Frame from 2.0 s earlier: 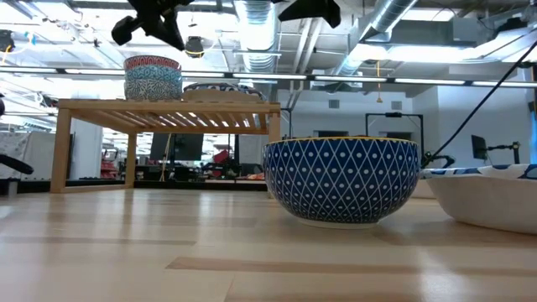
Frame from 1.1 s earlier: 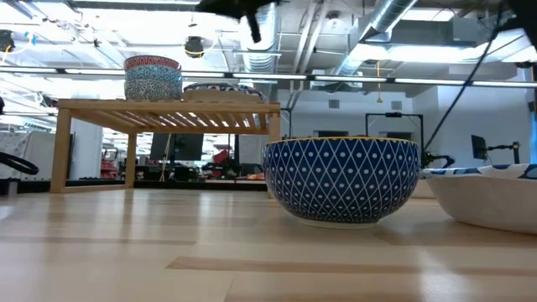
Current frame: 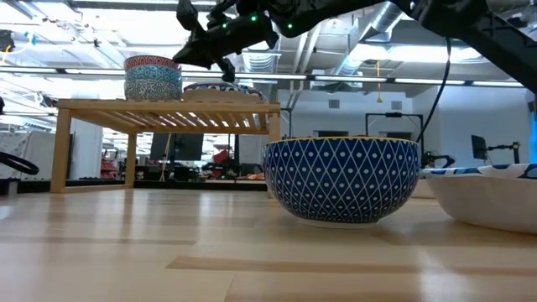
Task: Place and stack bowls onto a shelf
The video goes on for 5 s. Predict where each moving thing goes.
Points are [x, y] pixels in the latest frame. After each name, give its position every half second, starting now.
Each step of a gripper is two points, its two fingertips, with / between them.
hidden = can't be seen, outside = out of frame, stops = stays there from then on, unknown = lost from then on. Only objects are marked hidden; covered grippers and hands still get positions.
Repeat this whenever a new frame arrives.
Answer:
robot's left gripper: outside outside outside outside outside outside [208, 30]/[208, 30] [205, 59]/[205, 59] [188, 62]/[188, 62] [177, 67]/[177, 67] [177, 64]/[177, 64]
robot's right gripper: [176, 58]/[176, 58] [177, 62]/[178, 62] [178, 65]/[178, 65] [181, 72]/[181, 72] [209, 61]/[209, 61] [270, 41]/[270, 41] [322, 56]/[322, 57] [320, 57]/[320, 57] [318, 62]/[318, 63] [318, 62]/[318, 62] [315, 68]/[315, 68]

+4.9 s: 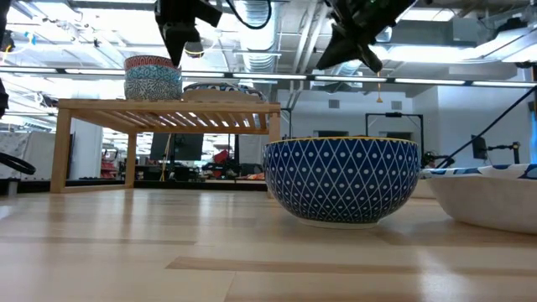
robot's left gripper: [177, 65]/[177, 65] [177, 63]/[177, 63] [173, 68]/[173, 68] [174, 71]/[174, 71] [172, 32]/[172, 32] [127, 20]/[127, 20] [130, 49]/[130, 49] [133, 58]/[133, 58] [141, 66]/[141, 66] [143, 70]/[143, 70] [153, 43]/[153, 43]
robot's right gripper: [317, 67]/[318, 67] [311, 75]/[311, 75] [311, 74]/[312, 74] [311, 74]/[312, 74] [305, 55]/[305, 56] [304, 54]/[305, 55] [304, 53]/[304, 54] [303, 52]/[303, 52] [303, 52]/[303, 52] [302, 51]/[303, 51] [306, 45]/[306, 45]

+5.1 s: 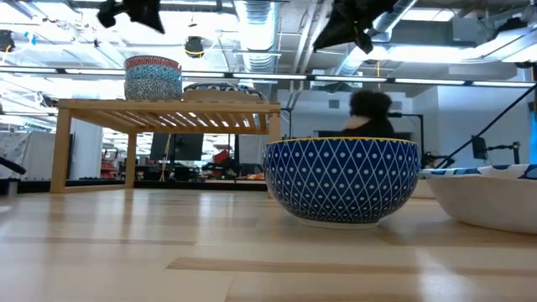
shallow white bowl: [408, 184] [408, 184] [408, 184] [407, 181] [406, 179] [395, 156] [341, 51] [273, 35] [247, 49] [232, 66] [223, 76]
robot's left gripper: [164, 33]/[164, 33] outside outside outside outside outside outside stops
robot's right gripper: [313, 46]/[314, 47] [362, 66]/[362, 67] [401, 111]/[406, 115] [414, 168]/[426, 169] [427, 183]/[437, 180] [439, 181]/[439, 181] [365, 50]/[365, 50] [285, 32]/[285, 32] [252, 68]/[252, 67] [247, 77]/[246, 75] [259, 70]/[257, 64]

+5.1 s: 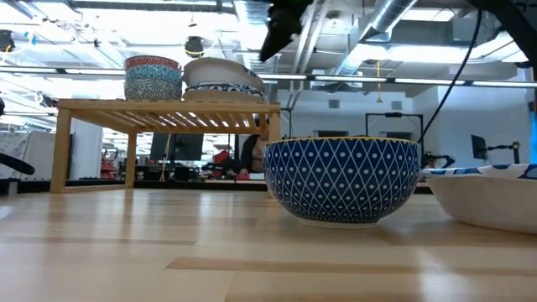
shallow white bowl: [223, 76] [223, 76] [223, 78] [224, 86] stops
blue bowl with yellow rim: [341, 180] [341, 180] [341, 180] [341, 180] [341, 180] [341, 180] [341, 180] [341, 180] [341, 180] [334, 179] [293, 137]
robot's left gripper: outside outside [208, 32]/[208, 32] [225, 64]/[225, 64] [242, 22]/[243, 22] outside outside [275, 68]/[288, 42] [288, 142]/[316, 123] [273, 179]/[302, 166] [260, 159]/[260, 158]
robot's right gripper: [263, 63]/[262, 59] [313, 45]/[314, 47] [346, 62]/[346, 62] [343, 57]/[343, 57] [350, 50]/[350, 51] [382, 44]/[383, 49] [398, 73]/[399, 77] [426, 63]/[427, 67] [432, 67]/[433, 70] [431, 67]/[431, 70] [426, 68]/[427, 71]

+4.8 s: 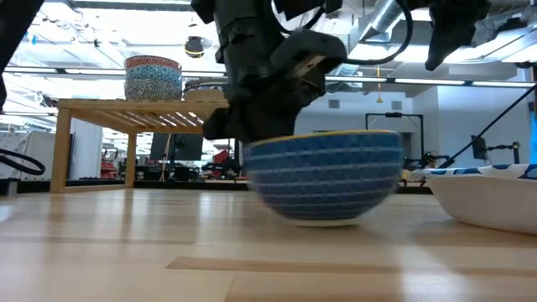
blue bowl with yellow rim: [324, 176] [251, 85] [199, 22] [169, 22] [160, 42] [162, 51] [163, 56] [158, 59] [152, 63] stops
robot's left gripper: [281, 176]/[283, 175] [240, 89]/[240, 89] [188, 25]/[188, 25] [153, 25]/[153, 25] [139, 44]/[139, 44] [146, 59]/[146, 59] [147, 58]/[148, 58] [144, 56]/[146, 56] [138, 54]/[148, 52] [157, 27]/[157, 26] outside
robot's right gripper: [429, 67]/[429, 70] [423, 66]/[424, 69] [410, 59]/[412, 63] [403, 61]/[405, 65] [402, 62]/[404, 65] [402, 62]/[404, 65] [402, 62]/[404, 65] [402, 62]/[404, 65] [402, 62]/[404, 66] [400, 61]/[402, 65] [499, 95]/[500, 105]

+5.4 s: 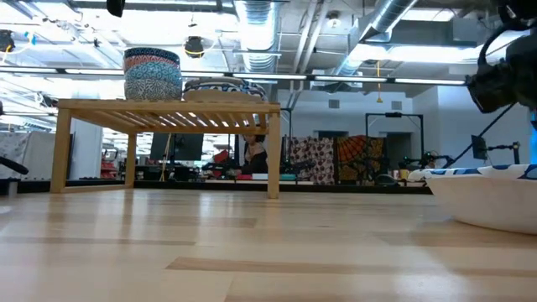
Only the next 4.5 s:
white bowl with blue patterned rim: [510, 198] [420, 92] [309, 2] [261, 38] [223, 68] [223, 79] [224, 85] stops
robot's left gripper: outside outside outside outside outside outside outside outside outside [144, 19]/[144, 19]
robot's right gripper: outside outside [359, 7]/[359, 8] [283, 55]/[283, 56] [254, 72]/[256, 75] [253, 66]/[260, 76] [271, 68]/[283, 84] [337, 70]/[345, 82] [363, 22]/[363, 22] [374, 7]/[374, 8]

